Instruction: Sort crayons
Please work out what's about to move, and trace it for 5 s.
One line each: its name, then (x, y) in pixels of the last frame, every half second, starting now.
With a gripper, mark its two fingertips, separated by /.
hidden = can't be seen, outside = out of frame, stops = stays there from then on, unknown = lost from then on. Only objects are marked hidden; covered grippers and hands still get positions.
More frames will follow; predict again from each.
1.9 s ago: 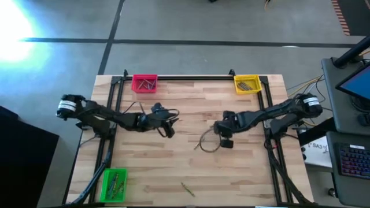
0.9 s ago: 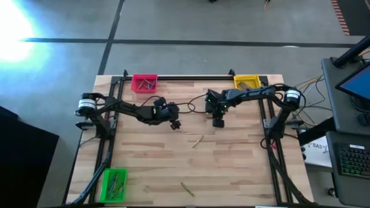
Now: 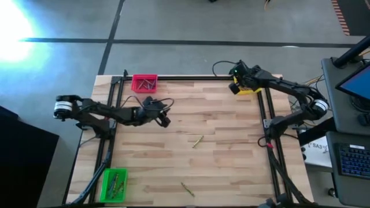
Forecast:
robot's left gripper: (168, 106)/(170, 108) (166, 105)/(168, 108) (161, 98)/(163, 100) (170, 104)/(172, 106) (180, 114)/(180, 116) (180, 120)/(180, 123) (164, 115)/(164, 118) (162, 118)/(163, 121) (167, 122)/(168, 124) (175, 124)/(176, 126) (178, 127)/(180, 132)
robot's right gripper: (242, 79)/(242, 79) (248, 80)/(250, 78) (224, 94)/(226, 92) (210, 123)/(211, 120) (202, 138)/(202, 135) (202, 150)/(202, 147) (202, 154)/(202, 151) (197, 157)/(196, 154) (198, 157)/(197, 153) (199, 142)/(198, 138) (202, 141)/(201, 138)

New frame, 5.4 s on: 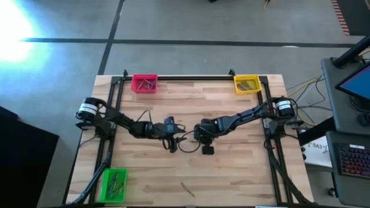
tan crayon: (197, 142) (194, 140) (193, 139) (193, 139) (189, 135) (177, 121) hidden hidden (150, 85) stops
robot's left gripper: (185, 132)/(186, 138) (190, 134)/(191, 140) (190, 137)/(190, 141) (190, 138)/(190, 140) (189, 137)/(189, 137) (173, 115)/(173, 115) (148, 90)/(148, 90) (146, 86)/(150, 87) (158, 90)/(162, 94) (176, 135)/(176, 141) (186, 170)/(183, 177)
robot's right gripper: (202, 141)/(202, 141) (198, 139)/(198, 139) (196, 138)/(196, 138) (196, 139)/(196, 139) (197, 137)/(197, 134) (209, 131)/(210, 127) (210, 132)/(212, 129) (212, 133)/(213, 130) (216, 140)/(217, 137) (210, 147)/(211, 145) (213, 160)/(213, 158)

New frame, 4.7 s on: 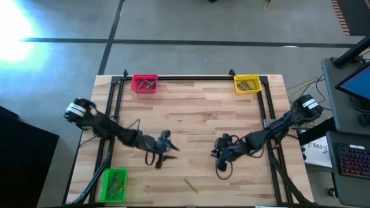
yellow-green crayon: (191, 185) (191, 185) (191, 186) (192, 186) (189, 183) (177, 178) (151, 173) (130, 181) (117, 184) stops
robot's left gripper: (179, 150)/(178, 156) (189, 176)/(186, 182) (192, 185)/(189, 190) (192, 185)/(191, 187) (192, 184)/(191, 185) (181, 175)/(181, 175) (154, 173)/(154, 173) (132, 179)/(132, 179) (115, 185)/(114, 186) (113, 177)/(112, 181) (140, 163)/(138, 170)
robot's right gripper: (211, 154)/(211, 152) (215, 164)/(215, 162) (212, 171)/(213, 169) (213, 170)/(213, 168) (213, 170)/(214, 168) (212, 168)/(213, 166) (212, 168)/(213, 166) (210, 165)/(211, 163) (209, 164)/(210, 162) (208, 164)/(209, 162) (204, 162)/(204, 160)

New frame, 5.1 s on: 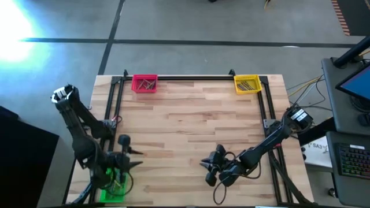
robot's left gripper: (143, 155)/(142, 162) (157, 153)/(156, 159) (159, 136)/(160, 139) (165, 113)/(165, 116) (157, 108)/(157, 111) (156, 112)/(156, 115) (159, 111)/(160, 114) (153, 112)/(154, 115) (147, 109)/(148, 112) (142, 108)/(142, 110) (143, 113)/(143, 116)
robot's right gripper: (201, 163)/(202, 161) (198, 153)/(199, 151) (206, 140)/(207, 138) (217, 127)/(218, 125) (227, 118)/(227, 117) (223, 118)/(223, 116) (220, 116)/(221, 114) (225, 119)/(225, 117) (233, 116)/(233, 114) (236, 116)/(236, 114) (236, 118)/(236, 116)

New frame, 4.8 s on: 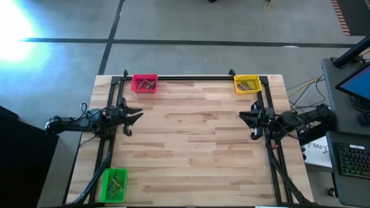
robot's left gripper: (143, 110)/(144, 113) (144, 113)/(144, 116) (147, 117)/(147, 119) (148, 121)/(148, 124) (147, 116)/(147, 119) (148, 116)/(149, 118) (148, 115)/(149, 118) (144, 111)/(145, 114) (146, 114)/(146, 116) stops
robot's right gripper: (236, 117)/(236, 115) (236, 118)/(236, 117) (232, 121)/(232, 119) (232, 123)/(232, 121) (233, 125)/(233, 124) (231, 127)/(232, 125) (235, 113)/(236, 111) (234, 117)/(234, 115) stops

